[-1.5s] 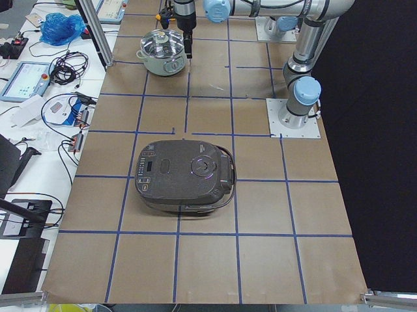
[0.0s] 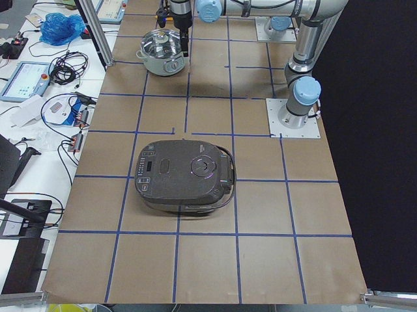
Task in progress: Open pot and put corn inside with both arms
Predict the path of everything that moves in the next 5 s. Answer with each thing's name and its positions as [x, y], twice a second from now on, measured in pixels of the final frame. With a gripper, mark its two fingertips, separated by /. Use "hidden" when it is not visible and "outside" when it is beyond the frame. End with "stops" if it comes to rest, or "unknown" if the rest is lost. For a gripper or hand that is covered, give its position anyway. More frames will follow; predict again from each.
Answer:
glass pot lid: [162, 43] [162, 43] [162, 43] [162, 43] [162, 41] [162, 37] [156, 57] [154, 76] [157, 91] [160, 106] [162, 114]
yellow corn cob: [166, 16] [166, 16] [166, 16] hidden hidden hidden hidden hidden hidden hidden [162, 50]
left gripper: [186, 57]/[185, 52] [168, 44]/[167, 40] [159, 38]/[159, 34] [161, 39]/[161, 36] [162, 37]/[161, 34] [162, 33]/[162, 30] [155, 54]/[155, 50] [153, 73]/[153, 69] [156, 88]/[156, 84] [159, 103]/[159, 98] [163, 103]/[163, 98]
right gripper: outside [168, 18]/[168, 14] [168, 17]/[168, 14] outside outside outside outside outside outside outside [163, 31]/[163, 27]

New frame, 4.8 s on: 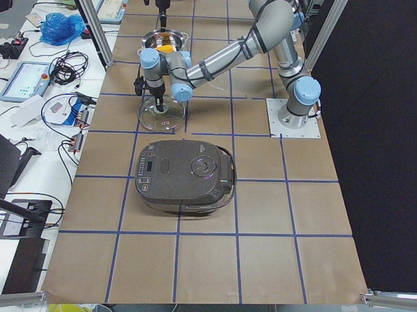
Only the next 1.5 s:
left gripper: [160, 111]/[160, 106] [167, 94]/[167, 89] [173, 77]/[173, 72] [180, 60]/[180, 56]

